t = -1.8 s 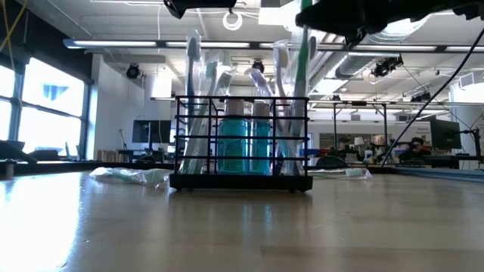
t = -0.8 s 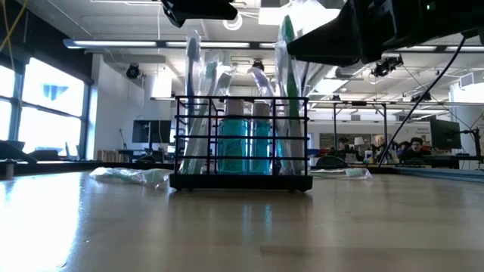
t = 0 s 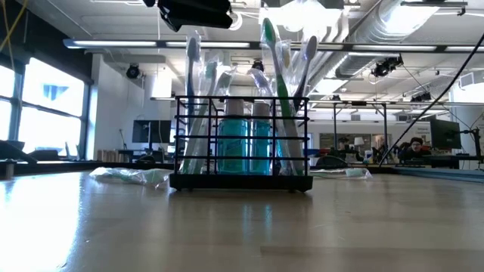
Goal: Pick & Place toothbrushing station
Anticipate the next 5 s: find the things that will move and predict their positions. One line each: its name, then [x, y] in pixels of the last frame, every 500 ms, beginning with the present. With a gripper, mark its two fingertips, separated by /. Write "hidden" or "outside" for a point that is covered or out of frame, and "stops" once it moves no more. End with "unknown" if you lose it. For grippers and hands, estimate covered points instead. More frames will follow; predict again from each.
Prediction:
wrapped toothbrush with pale green bristles: [335, 174] [335, 174] [335, 174] [335, 174] [335, 174] [335, 174] [335, 174] [333, 173] [346, 142] [352, 78] [349, 40]
robot's left gripper: [234, 22]/[233, 7] [231, 27]/[229, 14] [231, 27]/[229, 14] [226, 33]/[222, 20] [222, 36]/[216, 20] [218, 41]/[212, 27] [213, 47]/[207, 35] [214, 47]/[207, 34] [213, 46]/[204, 32] [222, 49]/[216, 38] [257, 14]/outside
robot's right gripper: outside outside/[342, 6] [330, 82]/[334, 85] [324, 135]/[330, 135] [326, 161]/[331, 162] [327, 165]/[332, 165] [330, 184]/[334, 182] [335, 184]/[335, 184] [347, 146]/[347, 146] [352, 77]/[352, 77] [354, 24]/[354, 24]

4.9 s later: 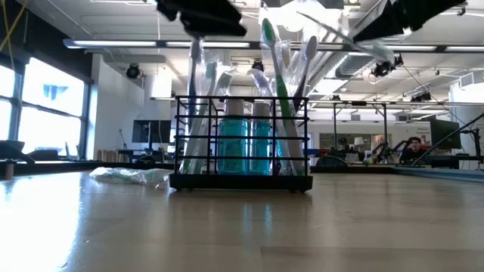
robot's left gripper: [244, 36]/[239, 23] outside outside outside outside outside outside outside outside outside outside
robot's right gripper: [354, 40]/[354, 40] outside outside outside outside outside outside outside outside outside outside

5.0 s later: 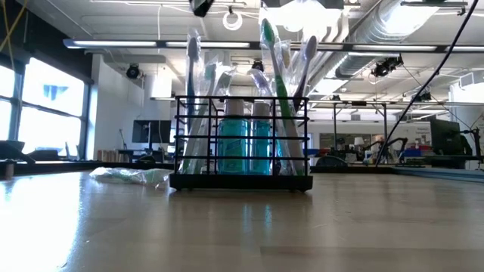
wrapped toothbrush with pale green bristles: hidden hidden [163, 11] [191, 12] hidden hidden hidden hidden [208, 62] [205, 69] [202, 80]
robot's left gripper: outside outside outside outside outside outside outside outside [222, 31]/[221, 29] [217, 57]/[216, 55] [215, 68]/[214, 65]
robot's right gripper: outside outside outside outside [368, 1]/[368, 2] [373, 19]/[373, 19] [377, 25]/[377, 25] [375, 24]/[375, 24] [373, 29]/[373, 29] stops

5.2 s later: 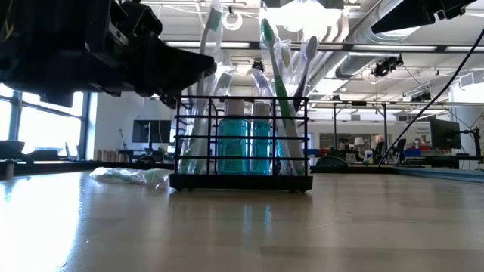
wrapped toothbrush with pale green bristles: [203, 84] [209, 90] [208, 90] [208, 89] [205, 89] [202, 88] [199, 88] [195, 96] [188, 102] stops
robot's left gripper: [216, 67]/[215, 64] [227, 81]/[225, 79] [228, 84]/[225, 77] [226, 78]/[222, 72] [227, 68]/[220, 59] [230, 53]/[223, 45] [243, 32]/[241, 27] outside outside outside [109, 43]/[88, 40]
robot's right gripper: [373, 28]/[373, 28] [372, 28]/[372, 28] [372, 28]/[373, 28] [373, 29]/[373, 29] [373, 30]/[373, 30] [373, 30]/[373, 30] [373, 31]/[373, 31] [373, 32]/[373, 32] [374, 42]/[374, 42] [374, 42]/[374, 42] [372, 39]/[372, 39]

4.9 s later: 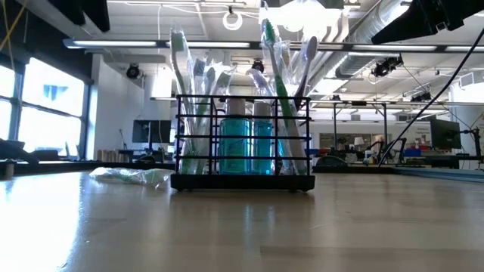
wrapped toothbrush with pale green bristles: [188, 102] [188, 102] [188, 102] [188, 102] [198, 103] stops
wrapped toothbrush with green handle: [131, 177] [131, 177] [131, 177] [131, 177] [130, 177] [128, 176] [88, 175] [55, 153] [44, 99] [33, 44] hidden
robot's left gripper: [108, 27]/[86, 21] [119, 96]/[101, 93] [126, 139]/[110, 140] [131, 139]/[117, 140] [132, 166]/[115, 171] [129, 178]/[114, 183] [80, 190]/[78, 190] [42, 158]/[42, 158] [43, 128]/[43, 128] [42, 32]/[42, 32] outside
robot's right gripper: [372, 39]/[372, 39] [371, 38]/[371, 38] [372, 40]/[372, 40] [361, 47]/[361, 47] [349, 45]/[349, 45] [347, 46]/[347, 46] [347, 47]/[347, 47] [348, 49]/[348, 49] [346, 48]/[346, 48] [342, 33]/[342, 33] outside

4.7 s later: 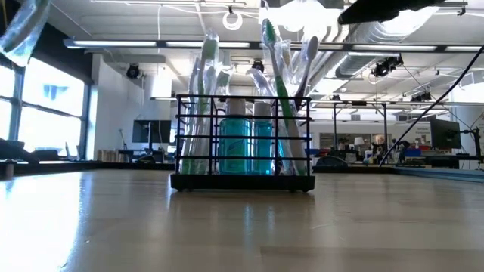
wrapped toothbrush with green handle: [29, 23] hidden hidden hidden [315, 5] [316, 6] [315, 8] [315, 8] [315, 8] [317, 9] hidden
robot's right gripper: [342, 21]/[340, 23] outside outside outside outside outside outside outside outside outside outside

